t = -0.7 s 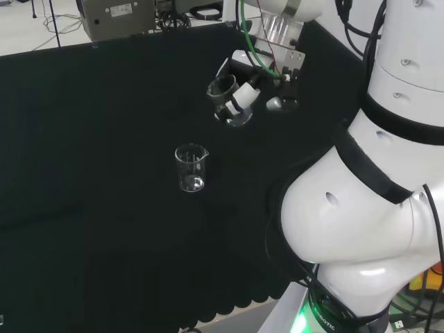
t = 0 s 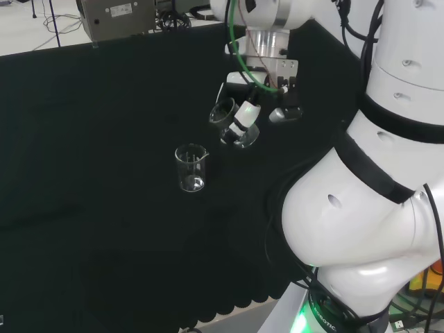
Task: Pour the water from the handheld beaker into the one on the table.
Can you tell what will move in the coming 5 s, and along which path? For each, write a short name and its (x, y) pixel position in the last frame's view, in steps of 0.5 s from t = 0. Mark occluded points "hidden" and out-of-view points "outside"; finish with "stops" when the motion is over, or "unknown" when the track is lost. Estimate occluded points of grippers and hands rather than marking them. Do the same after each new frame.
clear glass beaker: (234, 123) (230, 130) (226, 136) (224, 138) (222, 138) (222, 139) (221, 138) (218, 137) (216, 137) stops
robot's hand: (218, 132) (215, 145) (214, 150) (212, 151) (212, 153) (213, 154) (213, 154) (211, 153) stops

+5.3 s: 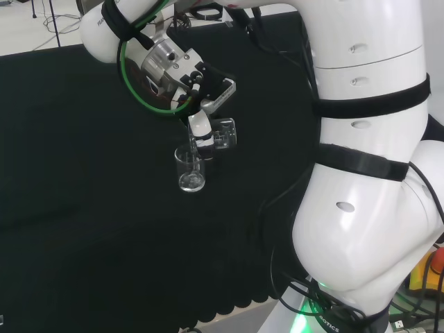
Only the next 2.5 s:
robot's hand: (208, 151) (205, 151) (205, 152) (206, 150) (204, 146) (202, 143)

